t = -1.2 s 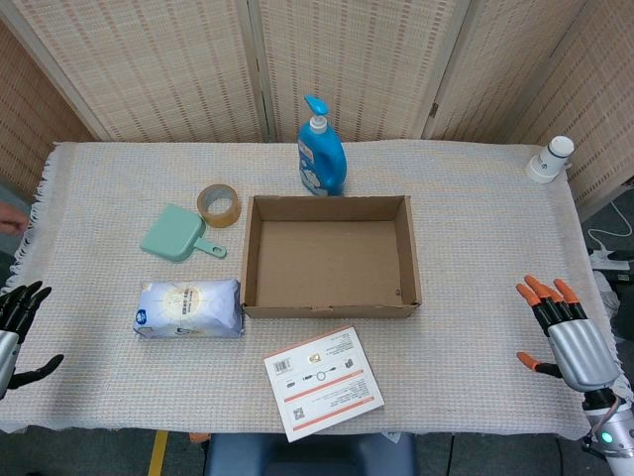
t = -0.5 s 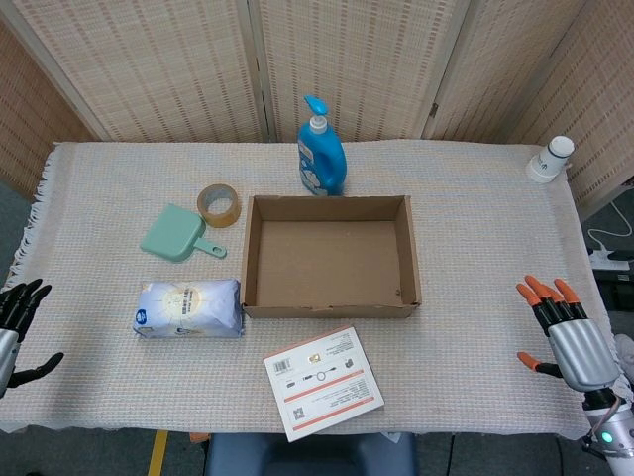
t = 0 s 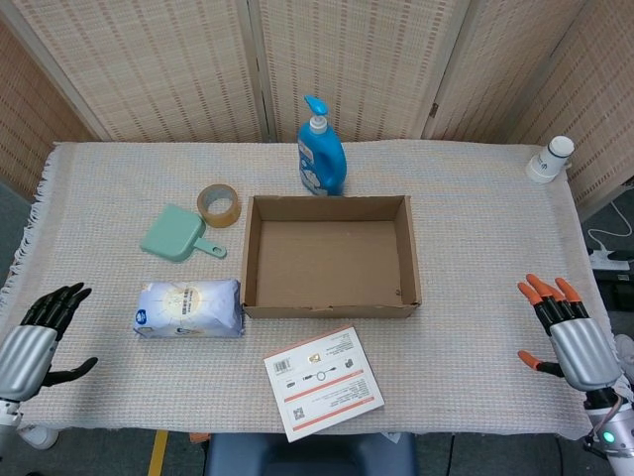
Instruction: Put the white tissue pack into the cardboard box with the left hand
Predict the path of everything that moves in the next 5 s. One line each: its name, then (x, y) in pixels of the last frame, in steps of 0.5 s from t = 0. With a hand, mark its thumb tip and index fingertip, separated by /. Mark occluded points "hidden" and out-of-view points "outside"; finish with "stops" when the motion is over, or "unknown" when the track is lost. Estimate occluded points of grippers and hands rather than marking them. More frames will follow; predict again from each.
white tissue pack: (189, 308) (189, 308) (189, 308) (189, 308) (189, 307) (178, 301) (156, 291) (160, 254) (216, 231) (314, 246) (351, 246)
left robot hand: (96, 359)/(91, 290) (134, 351)/(136, 284) (161, 344)/(170, 281) (170, 338)/(182, 276) (173, 331)/(184, 272) (158, 322)/(167, 268) (132, 314)/(139, 267) (133, 282)/(138, 230) (187, 262)/(192, 205) (277, 274)/(291, 216) (315, 271)/(333, 217)
right robot hand: (519, 352)/(518, 284) (519, 353)/(518, 285) (521, 352)/(520, 285) (522, 351)/(521, 283) (523, 351)/(522, 283) (522, 351)/(522, 283) (523, 350)/(524, 283) (524, 349)/(526, 282) (527, 348)/(530, 281) (530, 348)/(535, 280) (530, 347)/(535, 279)

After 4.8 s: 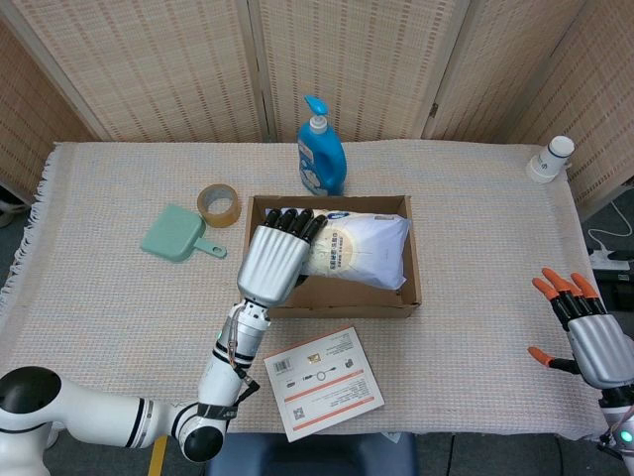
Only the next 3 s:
white tissue pack: (346, 248) (363, 243) (346, 250) (324, 248) stops
left robot hand: (308, 274)/(326, 218) (330, 267)/(347, 214) (328, 256)/(348, 196) (290, 238)/(307, 177) (188, 226)/(192, 160) (89, 286)/(82, 222) (28, 352)/(16, 289)
right robot hand: (529, 348)/(533, 280) (533, 345)/(538, 277) (533, 345)/(537, 281) (530, 348)/(531, 283) (524, 351)/(523, 287) (518, 356)/(515, 291) (514, 358)/(510, 295)

